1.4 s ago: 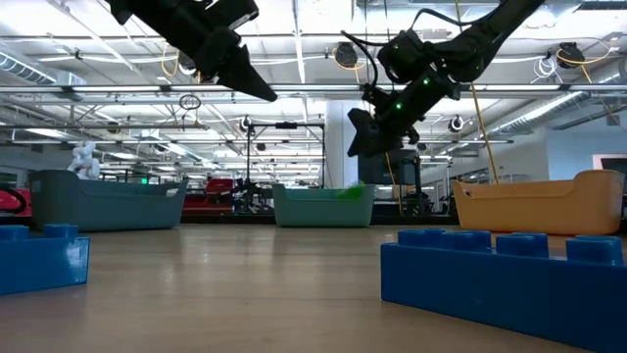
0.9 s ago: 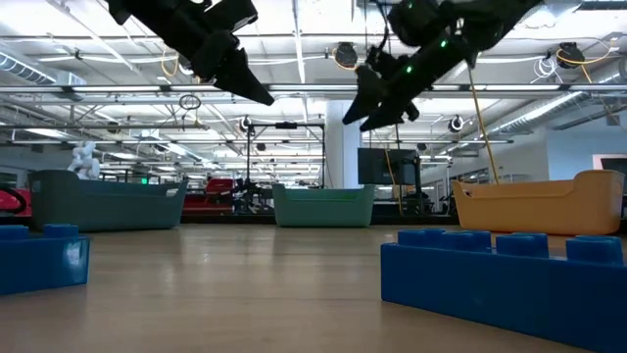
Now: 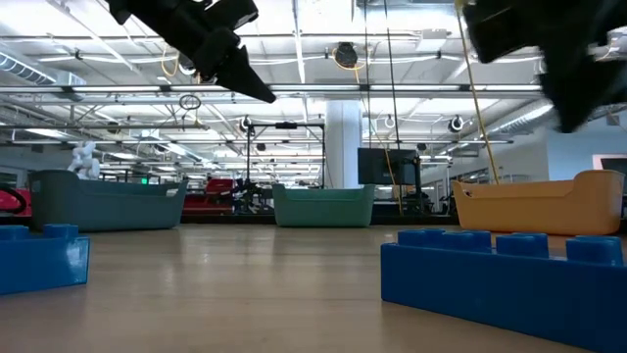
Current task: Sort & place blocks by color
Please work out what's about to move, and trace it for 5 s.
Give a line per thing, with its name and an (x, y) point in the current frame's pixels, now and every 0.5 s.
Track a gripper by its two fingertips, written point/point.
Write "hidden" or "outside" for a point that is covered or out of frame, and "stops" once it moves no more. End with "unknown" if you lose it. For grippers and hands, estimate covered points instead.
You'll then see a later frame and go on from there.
red block: hidden hidden hidden hidden hidden hidden (583, 152) (534, 144) (527, 147) hidden hidden
robot's left gripper: (274, 100)/(275, 101) (270, 106)/(270, 107) (268, 108)/(269, 108) (267, 111)/(267, 111) (266, 112)/(266, 113) (266, 112)/(266, 113) (269, 109)/(269, 110) stops
robot's right gripper: (529, 76)/(540, 119) outside outside outside outside outside (567, 140)/(574, 139) (525, 140)/(533, 136) (518, 145)/(533, 136) (518, 145)/(533, 136) (475, 147)/(490, 144)

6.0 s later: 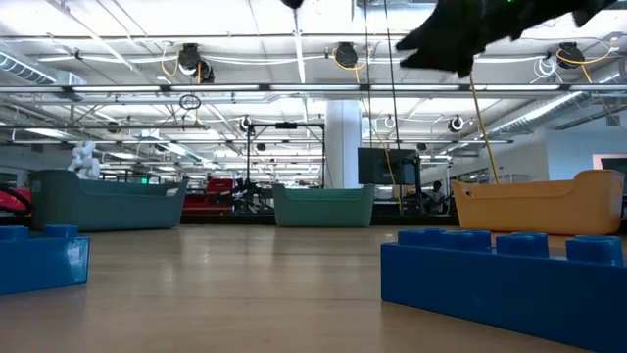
blue block: (511, 284) (511, 284) (511, 284) (511, 284) (489, 249) (434, 162) (346, 144) (250, 145) (158, 152) hidden hidden
robot's left gripper: outside (411, 56)/(375, 1) (459, 156)/(400, 131) (463, 219)/(414, 241) (454, 261)/(417, 290) (403, 201)/(379, 206) (295, 143)/(291, 145) (217, 164)/(219, 168) (140, 147)/(147, 150) (116, 149)/(134, 157) (151, 124)/(158, 97)
robot's right gripper: (397, 55)/(402, 69) outside/(418, 15) outside outside outside outside outside/(414, 4) outside/(416, 12) stops

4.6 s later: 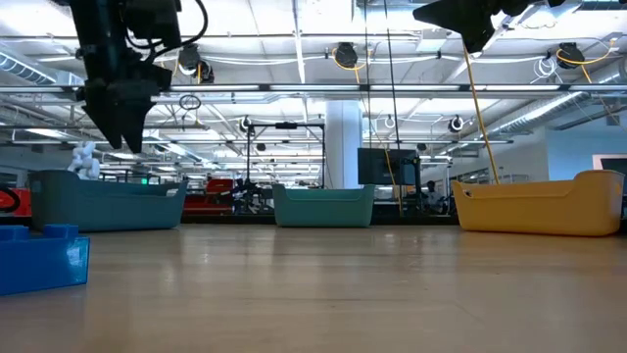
blue block: (35, 260) (35, 260) (35, 260) (35, 260) (35, 260) (25, 257) (32, 248) (61, 181) (80, 120) hidden hidden
robot's left gripper: (118, 148)/(137, 153) (148, 113)/(151, 79) (62, 85)/outside (3, 176)/outside (16, 224)/outside (22, 262)/outside (32, 258)/outside (29, 217)/outside (107, 105)/(105, 108) (109, 103)/(119, 112) (86, 106)/(91, 103)
robot's right gripper: outside/(417, 16) outside/(417, 16) outside/(418, 21) outside/(411, 23) (406, 5)/(404, 39) outside/(408, 35) outside/(410, 31) outside/(419, 24) (421, 1)/(415, 37) stops

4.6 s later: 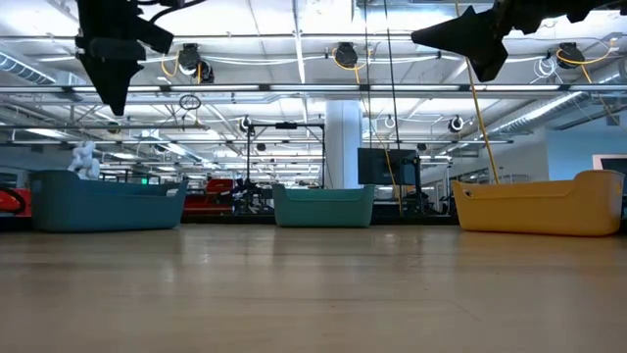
orange-red block: hidden hidden hidden hidden hidden hidden hidden (33, 154) (139, 102) (245, 50) (334, 11)
robot's left gripper: (107, 104)/(118, 115) (78, 101)/(79, 92) outside outside outside outside outside (30, 154)/(5, 141) outside (327, 5)/outside (340, 20)/outside
robot's right gripper: outside/(416, 37) (422, 1)/(416, 38) outside/(418, 37) outside/(423, 33) outside/(423, 33) outside/(426, 29) outside/(426, 29) outside/(423, 33) outside outside outside

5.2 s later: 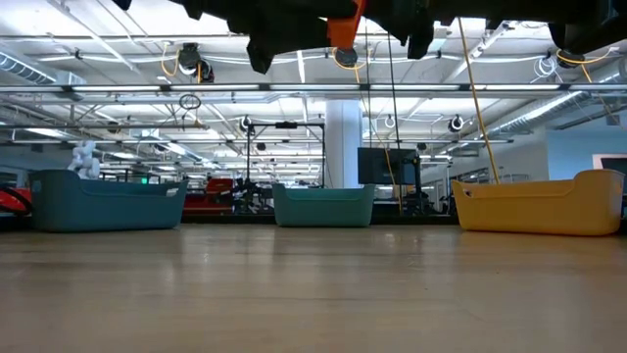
orange-red block: (345, 19) (348, 13) (366, 35) (428, 83) (454, 100) (481, 135) (485, 140) (490, 145) (489, 141) (493, 127) hidden
robot's left gripper: (349, 34)/(354, 12) (354, 23)/outside (324, 51)/(329, 20) (260, 52)/(255, 17) (226, 15)/outside outside (224, 25)/(211, 6) (266, 47)/(264, 36) (288, 35)/(289, 23) (286, 31)/(287, 17) (285, 30)/(285, 17)
robot's right gripper: outside/(351, 6) outside/(350, 12) (351, 2)/(351, 16) (409, 72)/(418, 71) (439, 83)/(449, 79) (467, 114)/(477, 113) (479, 131)/(489, 132) (478, 126)/(489, 126) (475, 125)/(485, 125) (480, 112)/(489, 112) (482, 112)/(494, 112)

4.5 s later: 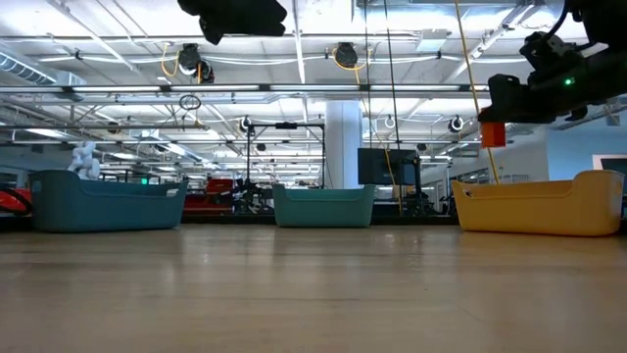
robot's left gripper: (286, 31)/(287, 17) (285, 30)/(285, 17) (285, 31)/(285, 17) (285, 31)/(286, 17) (301, 30)/(304, 18) (315, 43)/(317, 34) (317, 32)/(316, 19) (296, 59)/(296, 58) (226, 87)/(226, 87) (191, 102)/(191, 102) (182, 102)/(182, 102)
robot's right gripper: (480, 112)/(489, 112) (482, 112)/(494, 112) (479, 113)/(495, 111) (478, 112)/(500, 109) (449, 73)/(457, 86) (438, 54)/(433, 71) (444, 46)/(436, 62) (452, 54)/(446, 64) (461, 67)/(460, 68) (459, 73)/(459, 73) (467, 81)/(467, 81)

